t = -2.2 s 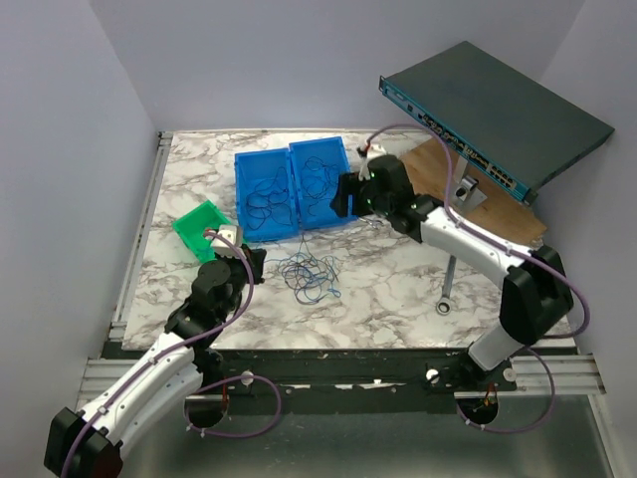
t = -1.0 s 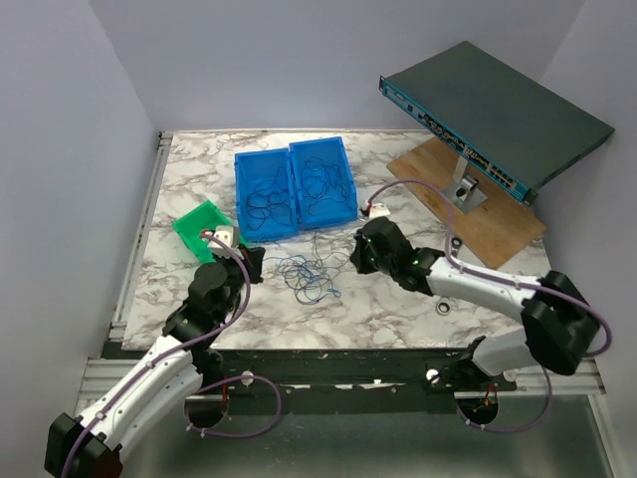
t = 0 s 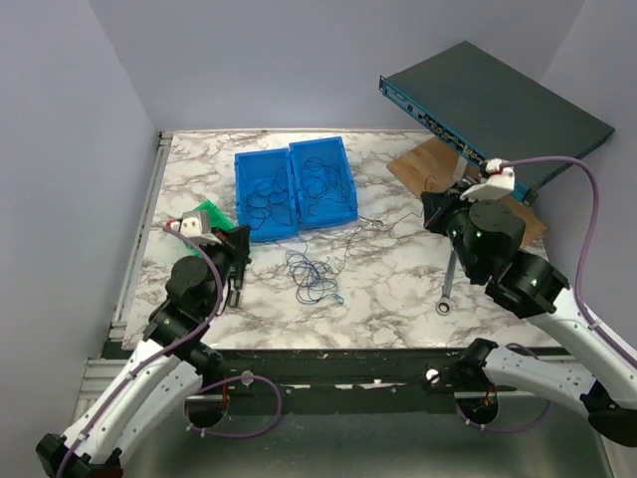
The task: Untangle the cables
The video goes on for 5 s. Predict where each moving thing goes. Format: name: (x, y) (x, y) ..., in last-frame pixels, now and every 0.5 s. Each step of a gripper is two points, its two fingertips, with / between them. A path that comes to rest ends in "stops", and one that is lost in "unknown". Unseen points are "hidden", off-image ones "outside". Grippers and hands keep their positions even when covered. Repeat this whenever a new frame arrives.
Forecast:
thin blue cable: (289, 257) (271, 211) (239, 202) (208, 193) (191, 190) (194, 191) (195, 186) (196, 181) (197, 189) (198, 192) (202, 204)
thin blue cable: (317, 284) (317, 284) (314, 284) (306, 284) (288, 284) (278, 285) (312, 281) (361, 274) (363, 271) (350, 280) (349, 279)
thin black cable: (348, 246) (343, 251) (320, 263) (298, 272) (282, 275) (273, 279) (310, 275) (361, 269) (362, 261) (350, 272) (350, 272)
thin dark purple cable: (314, 279) (315, 279) (308, 279) (300, 280) (284, 283) (274, 285) (312, 281) (365, 276) (367, 274) (354, 283) (354, 283)
robot's left gripper: (248, 225)/(248, 225) (237, 183)/(237, 183) (184, 174)/(184, 174) (169, 159)/(169, 159) (145, 158)/(145, 158) (162, 165)/(162, 165) (161, 166)/(161, 166) (164, 169)/(164, 169) (168, 172)/(168, 172) (158, 151)/(158, 151) (168, 160)/(168, 160)
robot's right gripper: (424, 193)/(424, 193) (405, 221)/(405, 221) (385, 242)/(385, 242) (335, 276)/(364, 267) (301, 290)/(327, 273) (277, 299)/(301, 278) (309, 286)/(309, 286) (380, 272)/(380, 272) (378, 268)/(378, 268) (352, 278)/(373, 273) (350, 279)/(374, 273)

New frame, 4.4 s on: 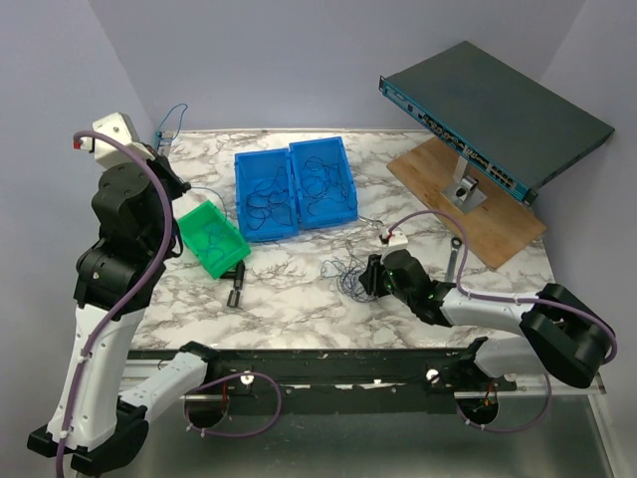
thin blue cable: (197, 189) (202, 202) (206, 214) (208, 228) (210, 237) stops
thin blue cable: (350, 280) (349, 279) (347, 278) (347, 278) (347, 278) (347, 278) (347, 278) (354, 280) (352, 282) (341, 290) (334, 290)
thin black cable: (350, 272) (350, 272) (349, 272) (349, 272) (349, 272) (349, 272) (349, 272) (352, 273) (348, 274) (332, 280) (329, 282)
thin dark purple cable: (354, 283) (354, 283) (353, 283) (353, 283) (353, 283) (353, 283) (353, 283) (357, 284) (355, 285) (339, 292) (336, 293)
robot's left gripper: (162, 156)/(162, 156) (167, 153)/(167, 153) (179, 193)/(179, 193) (170, 219)/(170, 219) (186, 243)/(186, 243) (209, 250)/(212, 249) (201, 234)/(223, 224) (233, 235)/(265, 226) (270, 251)/(298, 258) (280, 251)/(307, 262) (292, 254)/(314, 264)
robot's right gripper: (359, 277)/(370, 275) (349, 279)/(373, 273) (351, 279)/(375, 272) (351, 279)/(375, 272) (351, 279)/(375, 272) (351, 278)/(375, 272) (351, 278)/(375, 272) (363, 261)/(390, 260) (367, 270)/(394, 269) (327, 282)/(347, 276) (336, 282)/(348, 278)

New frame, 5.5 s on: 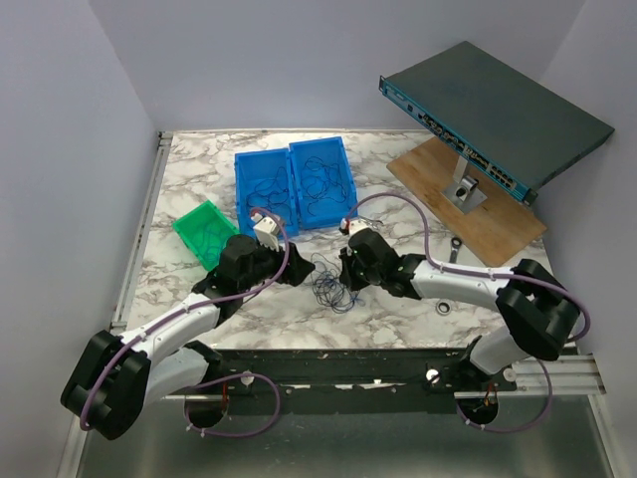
thin blue cable: (332, 289) (333, 289) (336, 292) (333, 291) (323, 285) (289, 268) (278, 260) stops
thin black cable: (330, 279) (329, 271) (333, 258) (346, 242) (364, 222) (380, 209) (369, 203) (325, 200) (330, 173) (326, 183) (322, 193)
thin dark purple cable: (334, 293) (334, 293) (335, 295) (336, 295) (332, 291) (308, 274) (298, 270) stops
robot's left gripper: (297, 257)/(315, 265) (297, 258)/(311, 263) (296, 261)/(310, 265) (313, 273)/(313, 273) (293, 261)/(293, 261) (245, 253)/(245, 253) (236, 254)/(236, 254) (255, 253)/(255, 253) (263, 254)/(263, 254) stops
robot's right gripper: (341, 279)/(342, 278) (342, 261)/(343, 261) (348, 232)/(348, 232) (360, 214)/(360, 214) (430, 157)/(430, 157) (478, 144)/(478, 144) (472, 121)/(473, 121) (356, 132)/(356, 132) (357, 78)/(357, 78) (336, 136)/(337, 136) (323, 178)/(340, 176)

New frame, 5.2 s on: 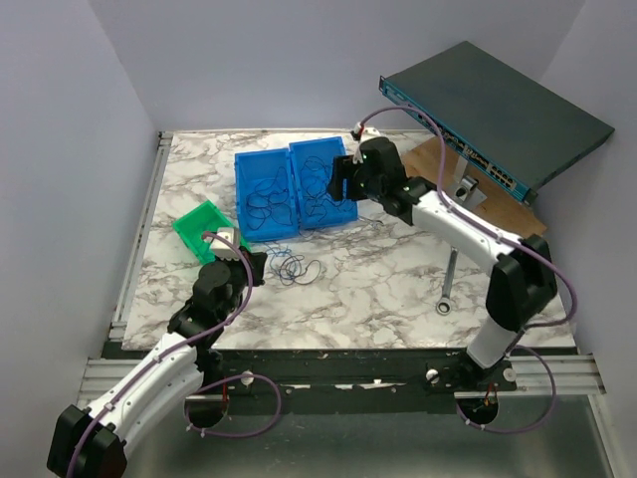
thin black cable: (320, 197) (320, 197) (320, 197) (320, 196) (320, 195) (320, 195) (320, 195) (320, 190) (320, 184) stops
robot's right gripper: (328, 190)/(351, 186) (309, 239)/(328, 239) (307, 230)/(318, 231) (310, 226)/(310, 226) (314, 212)/(316, 212) (311, 222)/(320, 223) (312, 225)/(316, 226) (320, 214)/(321, 214) (321, 182)/(321, 182) (314, 164)/(314, 164) (322, 192)/(322, 192)

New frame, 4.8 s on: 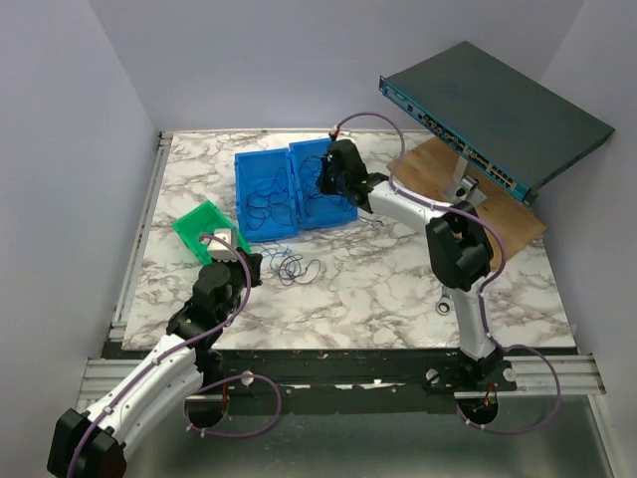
thin blue cable: (278, 259) (278, 259) (278, 259) (279, 259) (286, 259) (289, 260) (289, 260) (293, 258) (304, 252) (313, 248) (311, 248)
thin dark purple cable: (299, 270) (299, 270) (299, 270) (299, 270) (299, 273) (300, 275) (300, 275) (311, 268) (341, 252) (366, 239) (369, 237)
robot's left gripper: (260, 254)/(260, 254) (260, 254)/(260, 254) (260, 254)/(260, 254) (267, 250)/(267, 250) (282, 255)/(282, 255) (284, 256)/(284, 256) (283, 255)/(283, 255) (271, 252)/(271, 252) (228, 252)/(228, 252) (222, 253)/(222, 253) (236, 251)/(236, 251)
robot's right gripper: (319, 183)/(319, 183) (317, 189)/(326, 189) (314, 198)/(342, 194) (321, 261)/(343, 250) (307, 269)/(327, 254) (303, 269)/(318, 256) (300, 269)/(310, 260) (309, 264)/(309, 263) (342, 242)/(342, 242) (389, 234)/(389, 234) (380, 235)/(380, 235)

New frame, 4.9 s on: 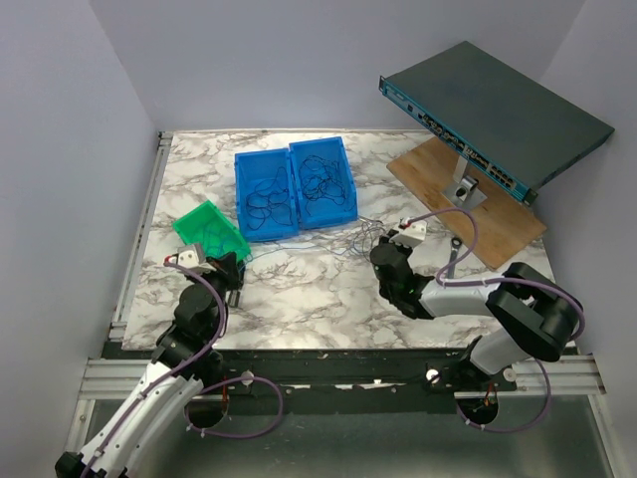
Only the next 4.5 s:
thin blue cable: (312, 248) (311, 246) (301, 256) (295, 256) (292, 241) (277, 239) (242, 238) (206, 236) (203, 237) (208, 239)
thin dark purple cable: (368, 237) (374, 235) (391, 246) (390, 248) (384, 239) (388, 239) (405, 240) (423, 240) (408, 234) (387, 228)
robot's left gripper: (232, 252)/(232, 252) (222, 252)/(222, 252) (197, 261)/(197, 261) (204, 255)/(204, 255) (201, 228)/(201, 228) (166, 227)/(166, 227) (172, 214)/(172, 214) (129, 214)/(129, 214) (173, 202)/(173, 202) (188, 206)/(188, 206)
robot's right gripper: (383, 236)/(383, 236) (394, 235)/(394, 235) (443, 256)/(443, 256) (436, 248)/(436, 248) (429, 243)/(430, 243) (426, 242)/(426, 242) (435, 234)/(435, 234) (451, 236)/(451, 236) (419, 235)/(419, 235) (403, 225)/(404, 225)

